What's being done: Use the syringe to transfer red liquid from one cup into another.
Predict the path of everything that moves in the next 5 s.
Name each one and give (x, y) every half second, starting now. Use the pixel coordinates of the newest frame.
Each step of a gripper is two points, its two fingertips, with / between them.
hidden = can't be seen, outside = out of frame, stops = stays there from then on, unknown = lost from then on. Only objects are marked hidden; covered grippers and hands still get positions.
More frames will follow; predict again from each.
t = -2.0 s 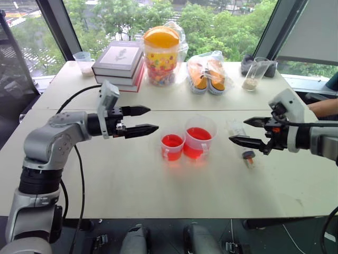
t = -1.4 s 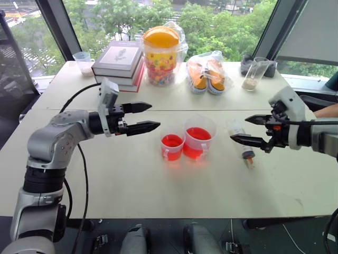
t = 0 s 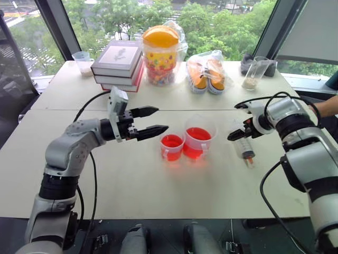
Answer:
large clear plastic syringe: (241, 142) (243, 100) (232, 74) (205, 106) (198, 117) (197, 121) (199, 122) (200, 119) (198, 117) (197, 98) (192, 79)
left gripper: (159, 109)/(169, 127) (160, 105)/(169, 124) (167, 102)/(174, 120) (179, 93)/(184, 113) (193, 95)/(198, 117) (203, 98)/(205, 107) (206, 99)/(207, 102) (208, 94)/(210, 97) (204, 89)/(207, 97) (183, 86)/(187, 99) (163, 81)/(166, 92)
right gripper: (227, 139)/(236, 133) (232, 97)/(240, 94) (221, 69)/(234, 65) (194, 103)/(210, 97) (188, 116)/(203, 108) (187, 119)/(201, 112) (188, 120)/(203, 113) (190, 119)/(205, 112) (188, 117)/(203, 111) (185, 100)/(201, 92) (180, 84)/(198, 74)

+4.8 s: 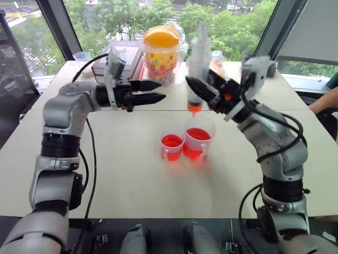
large clear plastic syringe: (199, 70) (183, 91) (174, 105) (175, 106) (176, 108) (176, 108) (176, 108) (173, 108) (169, 106) (172, 100) (202, 97)
left gripper: (162, 84)/(166, 96) (163, 75)/(167, 87) (162, 70)/(166, 82) (162, 72)/(166, 85) (167, 78)/(170, 90) (168, 77)/(170, 89) (176, 75)/(178, 81) (177, 74)/(178, 78) (173, 73)/(175, 76) (158, 69)/(163, 81) (152, 83)/(158, 101)
right gripper: (185, 77)/(204, 67) (171, 96)/(188, 86) (163, 108)/(179, 99) (164, 109)/(180, 100) (164, 110)/(180, 101) (165, 111)/(180, 101) (165, 111)/(180, 101) (161, 109)/(176, 99) (158, 105)/(173, 95) (160, 99)/(176, 89) (191, 94)/(205, 87)

